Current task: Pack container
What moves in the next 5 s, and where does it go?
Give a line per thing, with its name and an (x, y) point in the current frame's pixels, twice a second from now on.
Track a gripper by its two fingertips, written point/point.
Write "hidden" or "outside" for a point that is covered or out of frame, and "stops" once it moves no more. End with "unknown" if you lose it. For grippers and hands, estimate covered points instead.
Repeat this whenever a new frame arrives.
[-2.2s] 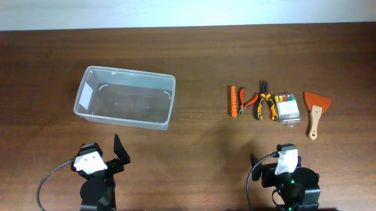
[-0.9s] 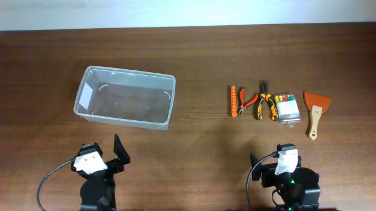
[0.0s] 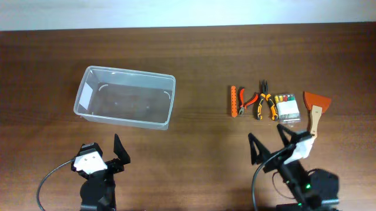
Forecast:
clear plastic container: (125, 98) (125, 98) (125, 98) (125, 98) (127, 99) (145, 102) (178, 97) (182, 98) stops
robot's right gripper: (251, 134)/(277, 125) (256, 65)/(288, 61) (180, 78)/(210, 73) (162, 101)/(187, 101) (171, 107)/(180, 107) (190, 107)/(191, 107) (224, 98)/(224, 98) (217, 101)/(235, 100) (288, 48)/(322, 54) (304, 93)/(331, 103) (301, 109)/(324, 118)

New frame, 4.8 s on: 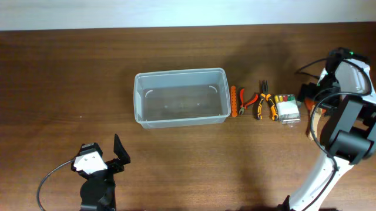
orange scraper with wooden handle: (316, 112) (316, 112) (312, 109) (310, 101) (280, 69) (185, 95) (191, 94) (193, 98) stops
robot's right gripper: (299, 106)/(323, 115) (300, 111)/(318, 119) (305, 112)/(312, 115) (306, 115)/(312, 118) (267, 57)/(275, 57) (182, 104)/(183, 97) (192, 98)/(191, 92) (196, 89)/(200, 63) (245, 43)/(279, 27) (280, 79)/(307, 88) (279, 98)/(303, 100)

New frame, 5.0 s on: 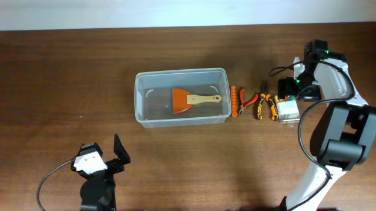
clear case of colorful screwdrivers: (287, 109) (287, 109) (287, 104) (274, 99) (205, 89) (164, 90) (164, 104) stops
robot's right gripper: (279, 98)/(303, 100) (277, 105)/(299, 105) (280, 110)/(293, 110) (276, 87)/(290, 88) (197, 65)/(211, 57) (155, 107)/(156, 93) (162, 111)/(164, 87) (198, 52)/(222, 27) (263, 77)/(287, 80) (268, 95)/(284, 98) (267, 110)/(279, 113)

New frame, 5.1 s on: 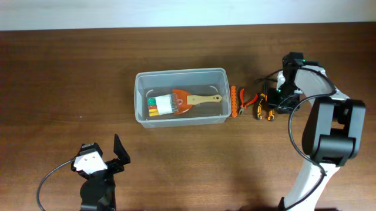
orange and black long-nose pliers: (265, 103) (253, 100) (205, 98) (172, 101) (170, 113) stops
red-handled cutting pliers: (247, 102) (247, 102) (247, 102) (247, 102) (247, 102) hidden (247, 102) (247, 102) (247, 102) (248, 104) (240, 92)
robot's right gripper: (268, 111)/(278, 113) (273, 111)/(274, 112) (246, 53)/(248, 53) (171, 100)/(171, 99) (179, 119)/(177, 103) (183, 70)/(202, 44) (262, 52)/(293, 57) (247, 88)/(268, 98) (246, 99)/(260, 107) (253, 104)/(253, 104) (261, 83)/(261, 83)

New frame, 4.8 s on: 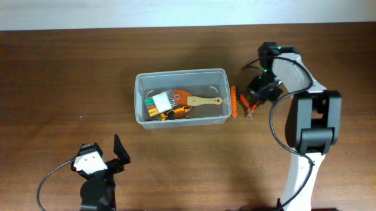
red-handled cutting pliers: (250, 106) (221, 63) (203, 104) (203, 114) stops
orange bit holder strip: (234, 101) (234, 101) (234, 101) (234, 101) (234, 101) (236, 103) (238, 104) (215, 100) (187, 95) (193, 110) (193, 110)
robot's right gripper: (257, 104)/(257, 104) (220, 58)/(220, 58) (200, 99)/(200, 99) (196, 103)/(213, 85) (249, 44)/(277, 48) (231, 96)/(248, 100) (235, 105)/(236, 105) (237, 64)/(238, 64) (188, 98)/(189, 96) (187, 98)/(195, 72) (176, 45)/(204, 23)

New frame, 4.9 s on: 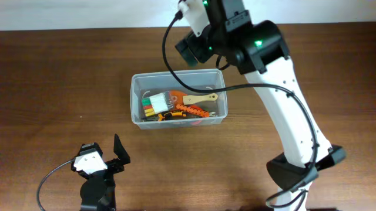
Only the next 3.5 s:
robot's right gripper: (178, 46)/(204, 22) (162, 56)/(188, 33) (242, 20)/(281, 1) (282, 100)/(326, 79) (246, 154)/(273, 137) (243, 158)/(268, 142) stops

